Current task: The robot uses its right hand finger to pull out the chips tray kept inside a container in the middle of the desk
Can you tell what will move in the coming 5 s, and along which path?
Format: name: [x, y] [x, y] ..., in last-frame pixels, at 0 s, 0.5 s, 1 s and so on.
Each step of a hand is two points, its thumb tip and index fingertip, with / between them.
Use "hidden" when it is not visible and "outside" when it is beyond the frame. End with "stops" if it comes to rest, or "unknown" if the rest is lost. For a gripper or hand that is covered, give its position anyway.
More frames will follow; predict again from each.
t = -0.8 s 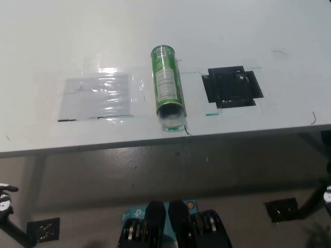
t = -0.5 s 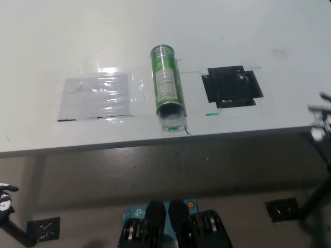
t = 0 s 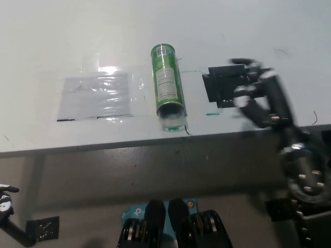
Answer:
clear plastic chips tray: [169, 96] [169, 96] [169, 96] [169, 96] [166, 101] [169, 110] [168, 129] [167, 139] [170, 134] [175, 145] [179, 162]
left robot hand: [10, 196]/[19, 190] [10, 194]/[20, 189] [10, 193]/[20, 186] [2, 188]/[11, 181] [1, 184]/[10, 176] [0, 185]/[8, 175] [0, 184]/[7, 173] [0, 187]/[7, 175] [0, 194]/[6, 182] [0, 197]/[6, 185] [0, 199]/[6, 187]
right robot hand: [237, 88]/[231, 61] [185, 97]/[169, 87] [183, 101]/[166, 94] [189, 113]/[175, 107] [176, 123]/[158, 123] [180, 141]/[160, 139] [176, 165]/[157, 156] [175, 174]/[156, 156] [182, 162]/[165, 136] [199, 159]/[181, 133] [240, 168]/[226, 139]

